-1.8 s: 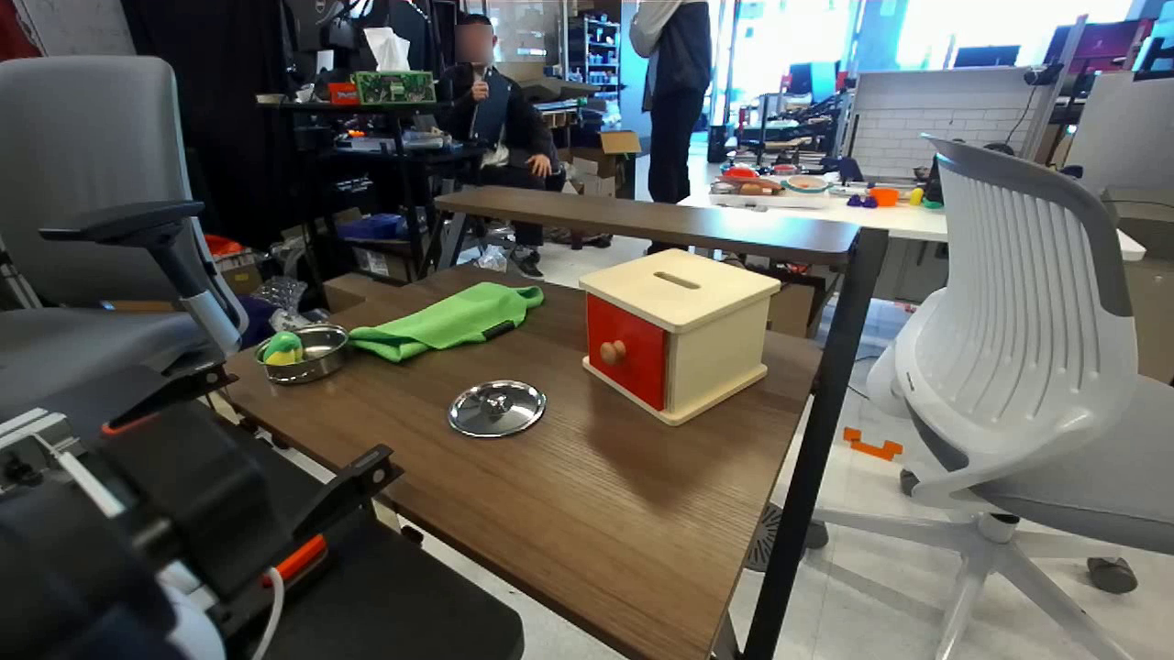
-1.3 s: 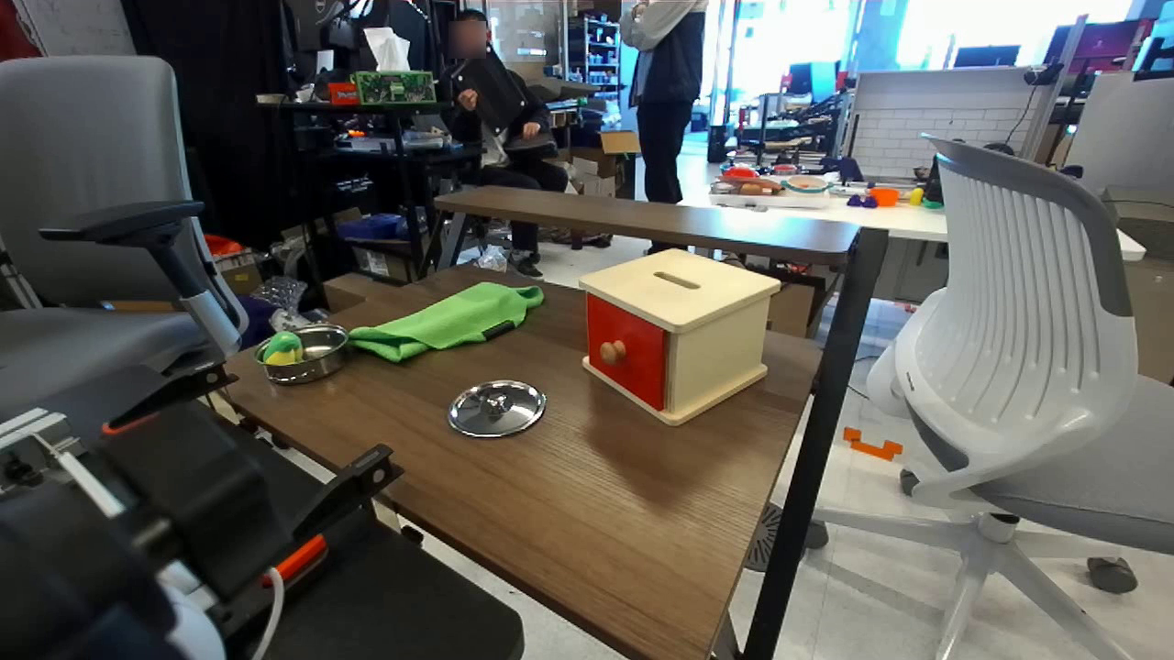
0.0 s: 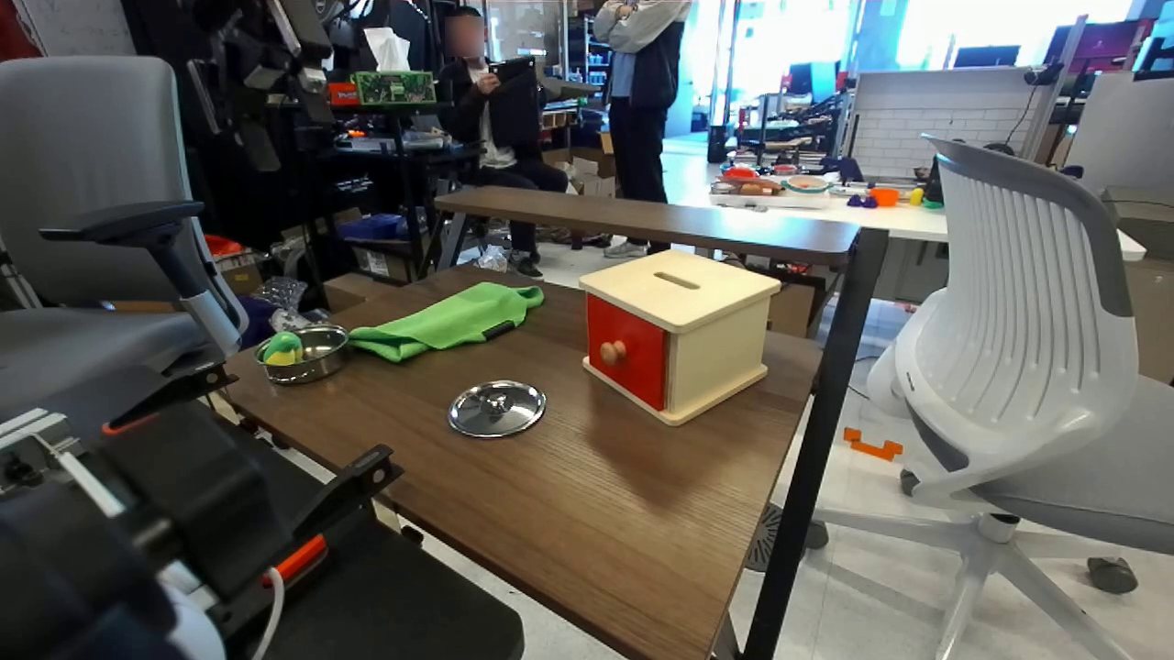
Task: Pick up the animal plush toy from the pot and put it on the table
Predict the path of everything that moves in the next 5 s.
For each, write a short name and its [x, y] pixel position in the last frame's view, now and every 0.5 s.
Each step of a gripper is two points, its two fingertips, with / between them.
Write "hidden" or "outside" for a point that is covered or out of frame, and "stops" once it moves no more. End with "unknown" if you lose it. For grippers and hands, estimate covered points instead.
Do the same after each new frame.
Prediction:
gripper: [322, 122]/[273, 164] [369, 176]/[304, 200] [369, 181]/[303, 205] [332, 242]/[252, 260] [318, 288]/[227, 302] [321, 319]/[229, 332] [318, 339]/[232, 354] [300, 355]/[262, 362] [306, 352]/[260, 361] [328, 336]/[244, 354] [341, 329]/[265, 347]

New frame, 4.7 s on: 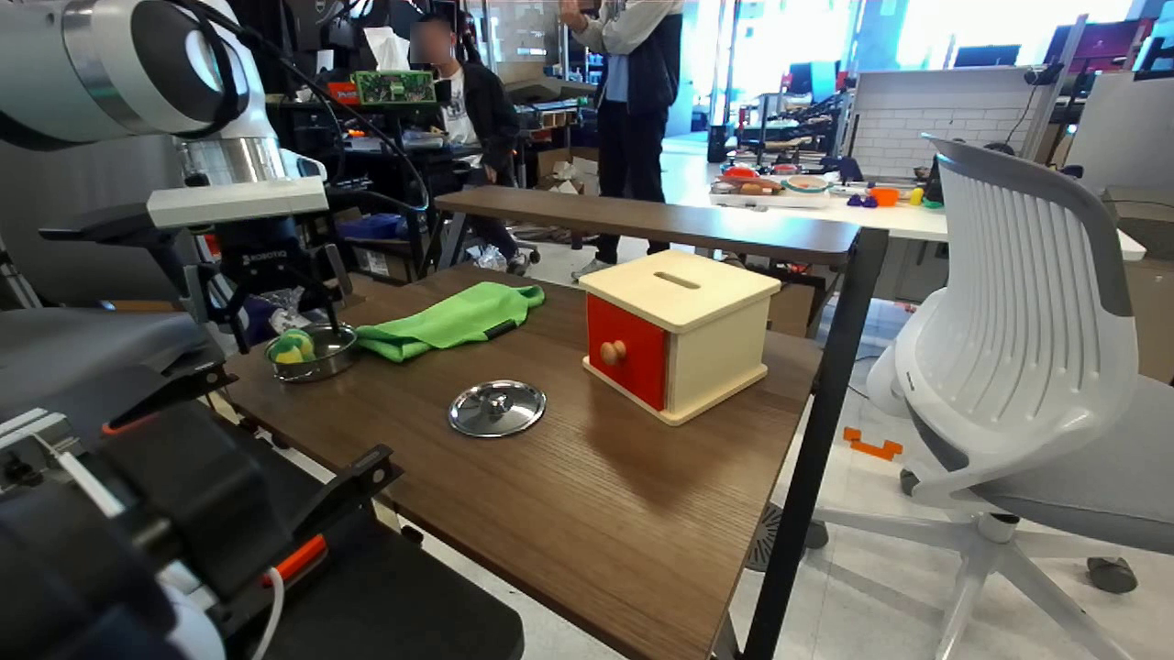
green and yellow plush toy: [292, 348] [297, 347] [301, 348] [287, 350] [279, 325] [299, 261] [341, 217] [389, 218] [421, 248] [430, 278] [426, 286]
gripper: [335, 331]/[253, 350] [338, 335]/[282, 348] [319, 345]/[309, 347] [302, 348]/[296, 349] [285, 319]/[279, 321] [303, 254]/[298, 256] [343, 203]/[339, 204] [396, 211]/[391, 212] [427, 245]/[423, 246] [440, 274]/[426, 278] [446, 268]/[400, 281]

